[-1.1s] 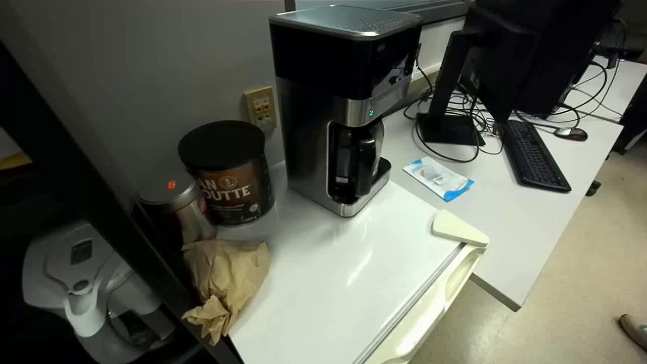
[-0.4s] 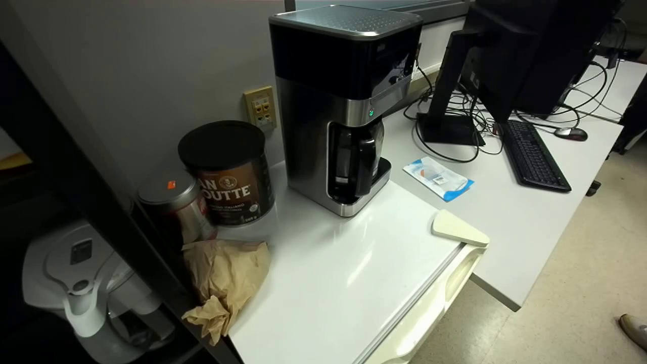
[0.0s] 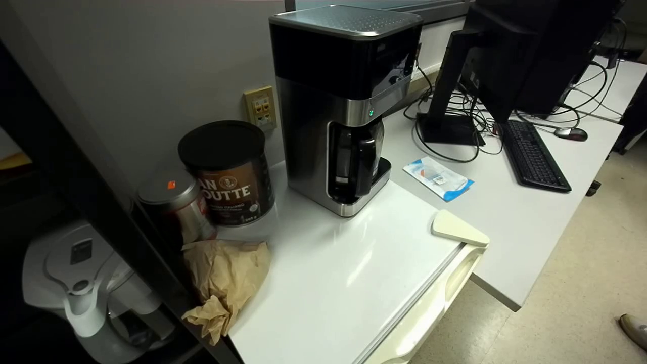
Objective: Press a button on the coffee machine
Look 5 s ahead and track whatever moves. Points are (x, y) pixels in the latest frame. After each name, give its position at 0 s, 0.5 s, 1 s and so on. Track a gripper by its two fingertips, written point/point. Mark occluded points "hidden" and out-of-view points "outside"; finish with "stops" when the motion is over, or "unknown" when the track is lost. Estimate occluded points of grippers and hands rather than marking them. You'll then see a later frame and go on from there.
gripper: outside outside outside/(637, 32) (553, 43)/(555, 62) (509, 57)/(509, 57) (480, 59)/(480, 60) (454, 67)/(454, 68) (430, 85)/(430, 85) (411, 88)/(411, 89) (403, 85)/(403, 86) (403, 87)/(403, 88)

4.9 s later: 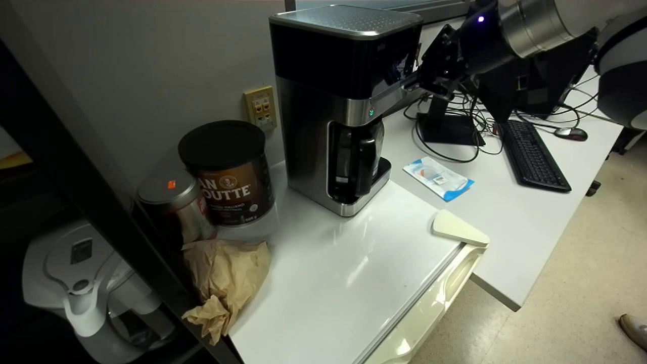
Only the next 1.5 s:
gripper: (403, 87)/(403, 88) (403, 88)/(403, 88) (419, 95)/(419, 95) (437, 93)/(437, 94)

